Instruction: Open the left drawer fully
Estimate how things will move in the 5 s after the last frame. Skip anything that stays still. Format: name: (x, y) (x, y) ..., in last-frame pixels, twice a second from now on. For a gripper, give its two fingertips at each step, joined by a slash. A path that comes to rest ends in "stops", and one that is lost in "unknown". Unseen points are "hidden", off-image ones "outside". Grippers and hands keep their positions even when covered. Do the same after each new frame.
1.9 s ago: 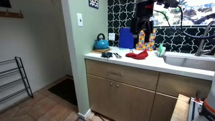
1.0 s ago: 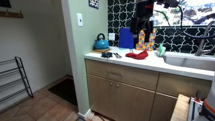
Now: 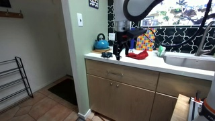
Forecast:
gripper: (126, 55)/(119, 60) (126, 60)/(120, 66) (125, 64)/(120, 70) (124, 63)/(120, 70) (121, 66)/(117, 74) (120, 69)/(116, 77) (118, 71)/(115, 79) (116, 73)/(113, 80) (115, 73)/(112, 81) (115, 74)/(113, 78) (115, 74)/(114, 75)

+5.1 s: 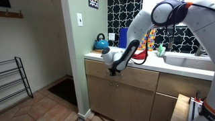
wooden cutlery drawer: (121, 75) (120, 77) (117, 82) (115, 85) (115, 85) (115, 85) (115, 85) (115, 85) (115, 85) (114, 86) (112, 89)
gripper: (115, 74)/(114, 75) (113, 76)/(113, 77) (108, 82)/(107, 83) (103, 85)/(101, 91) (103, 75)/(99, 85) (104, 63)/(99, 72) (109, 65)/(106, 68) (109, 72)/(109, 72) (106, 76)/(106, 76) (103, 76)/(103, 76) (99, 81)/(99, 81)

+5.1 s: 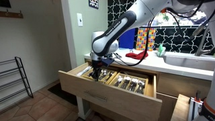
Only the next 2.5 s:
wooden cutlery drawer: (111, 90) (106, 94) (104, 96) stops
gripper: (97, 82)/(97, 82) (86, 87)/(86, 87) (89, 74)/(89, 74) (103, 62)/(99, 65) (117, 54)/(109, 58) unknown

